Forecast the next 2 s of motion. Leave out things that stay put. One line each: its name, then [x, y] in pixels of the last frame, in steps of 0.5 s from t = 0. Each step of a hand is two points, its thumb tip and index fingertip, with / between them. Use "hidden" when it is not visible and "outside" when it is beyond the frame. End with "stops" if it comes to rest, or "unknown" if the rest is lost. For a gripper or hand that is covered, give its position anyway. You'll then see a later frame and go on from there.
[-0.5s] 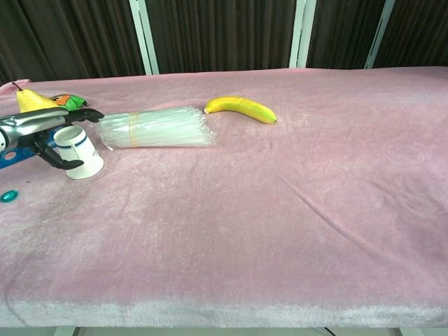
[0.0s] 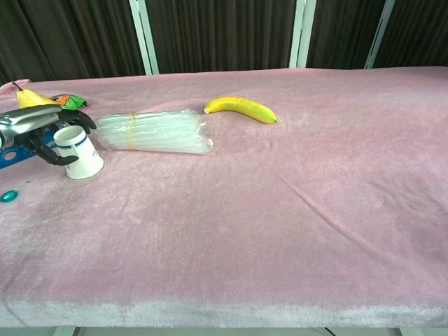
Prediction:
white paper cup: [79, 153] [60, 156] [21, 164] [8, 182] [1, 187]
five-fingered robot hand: [78, 158]/[96, 128] [57, 157]/[68, 137] [15, 166]/[28, 143] [1, 186]/[16, 162] outside

